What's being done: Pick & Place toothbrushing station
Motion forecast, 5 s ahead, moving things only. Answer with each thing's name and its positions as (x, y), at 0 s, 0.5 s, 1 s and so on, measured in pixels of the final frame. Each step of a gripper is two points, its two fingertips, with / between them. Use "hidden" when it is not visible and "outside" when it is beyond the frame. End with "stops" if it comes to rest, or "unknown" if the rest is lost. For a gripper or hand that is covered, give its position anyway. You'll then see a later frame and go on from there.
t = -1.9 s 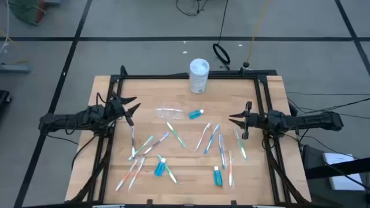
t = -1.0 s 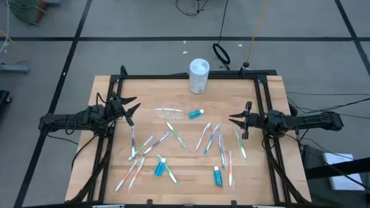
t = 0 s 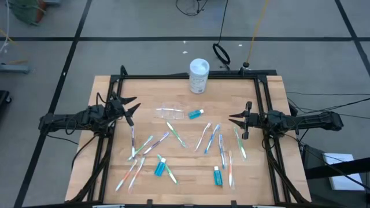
robot's left gripper: (138, 98)/(141, 104) (137, 96)/(141, 102) (142, 102)/(144, 108) (141, 109)/(146, 114) (134, 123)/(140, 126) (130, 131)/(136, 133) (127, 133)/(133, 135) (132, 132)/(138, 134) (147, 132)/(151, 136) (146, 132)/(148, 137) (142, 131)/(145, 136)

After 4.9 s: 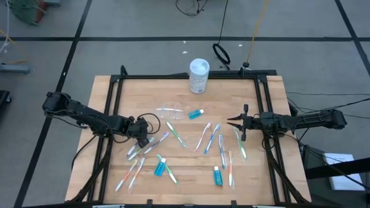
purple and white toothbrush: (138, 144) (147, 132) (160, 114) (160, 107) (161, 102) stops
robot's left gripper: (142, 131)/(145, 136) (146, 131)/(146, 132) (165, 107)/(165, 107) (161, 88)/(161, 88) (164, 93)/(165, 94) (158, 98)/(161, 100) (156, 102)/(161, 107) (158, 112)/(161, 118) (158, 109)/(162, 116) (161, 108)/(164, 114) (161, 108)/(164, 114)
robot's right gripper: (227, 123)/(228, 121) (227, 123)/(228, 121) (227, 123)/(228, 121) (227, 123)/(228, 121) (227, 123)/(228, 121) (227, 123)/(228, 121) (227, 123)/(228, 121) (227, 121)/(227, 119) (224, 128)/(224, 126) (205, 132)/(204, 129) (200, 133)/(200, 130)

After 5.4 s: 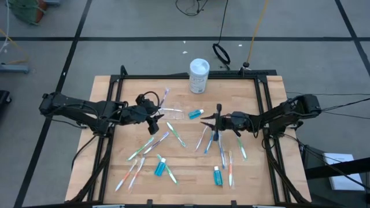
small blue mouthwash bottle: (196, 114) (196, 114) (196, 114) (194, 114) (194, 113) (194, 110) (181, 117) (172, 109) (168, 109) stops
robot's left gripper: (161, 108)/(164, 114) (162, 107)/(165, 114) (163, 107)/(166, 113) (163, 107)/(166, 114) (163, 106)/(166, 114) (163, 106)/(166, 114) (165, 100)/(168, 107) (157, 90)/(160, 98) (156, 88)/(160, 95) (155, 92)/(159, 98) (156, 96)/(160, 103)
robot's right gripper: (200, 120)/(200, 117) (201, 113)/(202, 107) (199, 114)/(199, 108) (199, 117)/(199, 113) (197, 113)/(197, 110) (202, 108)/(202, 105) (183, 110)/(181, 109) (175, 104)/(173, 104) (177, 97)/(174, 95) (193, 107)/(193, 102) (206, 129)/(208, 124)

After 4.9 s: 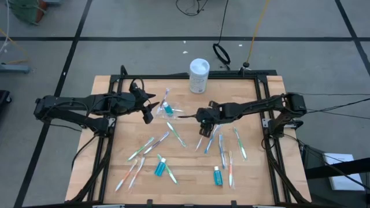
orange and white toothbrush: (202, 137) (201, 136) (199, 134) (195, 127) (187, 115) (179, 102) (178, 104) (182, 103) stops
robot's left gripper: (156, 95)/(160, 102) (156, 96)/(160, 103) (156, 95)/(160, 102) (156, 95)/(160, 102) (156, 96)/(160, 102) (156, 95)/(160, 102) (156, 96)/(160, 103) (154, 98)/(158, 104) (155, 101)/(159, 107) (159, 105)/(163, 111) (150, 131)/(153, 137)
robot's right gripper: (202, 124)/(204, 119) (203, 129)/(207, 125) (197, 125)/(200, 122) (192, 119)/(192, 118) (183, 98)/(183, 98) (179, 92)/(179, 92) (178, 95)/(178, 95) (182, 94)/(184, 89) (184, 94)/(187, 88) (185, 96)/(188, 89) (187, 99)/(189, 92)

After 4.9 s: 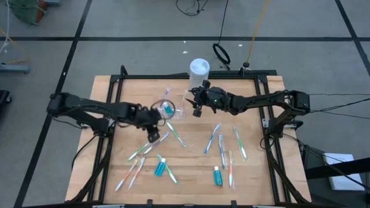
green and white toothbrush: (141, 149) hidden hidden hidden (155, 92) (159, 100) stops
robot's left gripper: (155, 126)/(158, 132) (144, 140)/(148, 145) (147, 138)/(147, 140) (154, 100)/(155, 100) (157, 86)/(158, 87) (164, 95)/(166, 96) (156, 97)/(158, 99) (155, 95)/(161, 98) (157, 102)/(162, 105) (154, 96)/(158, 99) (166, 92)/(170, 96)
robot's right gripper: (186, 98)/(189, 91) (186, 99)/(189, 92) (186, 99)/(189, 92) (186, 98)/(188, 91) (186, 97)/(188, 90) (186, 97)/(188, 90) (186, 97)/(188, 90) (186, 97)/(188, 90) (184, 103)/(186, 97) (184, 126)/(184, 119) (198, 135)/(199, 128)

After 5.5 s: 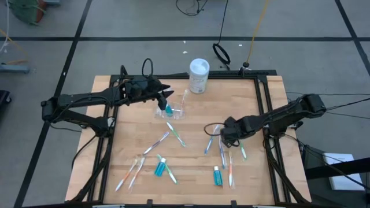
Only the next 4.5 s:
green and white toothbrush: (240, 144) (239, 140) (228, 127) (205, 106) (188, 103) (181, 106) (180, 104) stops
robot's left gripper: (170, 86)/(173, 91) (170, 87)/(173, 92) (170, 87)/(173, 92) (166, 92)/(169, 97) (167, 91)/(170, 96) (166, 92)/(169, 97) (164, 95)/(167, 99) (162, 109)/(165, 114) (158, 136)/(161, 141) (157, 139)/(160, 143)
robot's right gripper: (233, 135)/(237, 130) (237, 135)/(242, 132) (227, 128)/(227, 128) (206, 96)/(206, 96) (180, 96)/(180, 96) (180, 102)/(181, 101) (182, 101)/(184, 97) (196, 98)/(198, 92) (203, 96)/(206, 91) (203, 96)/(206, 91)

